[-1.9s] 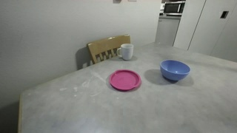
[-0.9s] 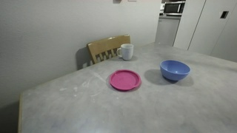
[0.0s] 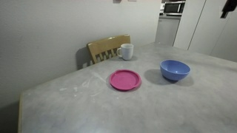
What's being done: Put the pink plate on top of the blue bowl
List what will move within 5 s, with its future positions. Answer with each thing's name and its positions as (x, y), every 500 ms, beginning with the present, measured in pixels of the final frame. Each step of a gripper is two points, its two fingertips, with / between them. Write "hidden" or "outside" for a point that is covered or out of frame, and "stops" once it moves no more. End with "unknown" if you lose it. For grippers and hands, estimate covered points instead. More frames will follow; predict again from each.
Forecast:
gripper: (226, 10)/outside (194, 45)/(225, 56) (191, 45)/(221, 57) (162, 41)/(179, 56) (144, 47)/(159, 60) (131, 54)/(144, 65) (130, 58)/(142, 68) (130, 61)/(144, 71) (129, 73)/(142, 83) (129, 81)/(142, 89) (128, 82)/(140, 91)

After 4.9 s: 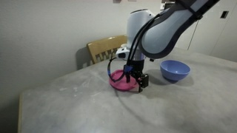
pink plate: (124, 80) (124, 80) (124, 80) (123, 79) (122, 79) (120, 79) (118, 78) (118, 73) (126, 68) (135, 62) (144, 57)
gripper: (128, 83)/(140, 91) (128, 82)/(139, 91) (127, 82)/(139, 90) (127, 83)/(139, 91) (125, 84)/(134, 91) (127, 86)/(130, 88) (127, 86)/(129, 87) (127, 81)/(128, 82) (127, 67)/(128, 69) (136, 63)/(137, 64) (151, 65)/(152, 67)

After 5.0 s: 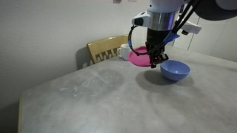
pink plate: (144, 57) (153, 57) (162, 58) (170, 58) (173, 61) (175, 63) (174, 63) (174, 63) (173, 64) stops
gripper: (151, 65)/(152, 67) (164, 67)/(165, 68) (175, 68)/(176, 70) (175, 67)/(176, 69) (179, 71)/(180, 73) (179, 70)/(180, 72) (178, 70)/(178, 71) (179, 70)/(180, 72) (176, 71)/(177, 73) (175, 70)/(178, 75) (173, 61)/(178, 73)

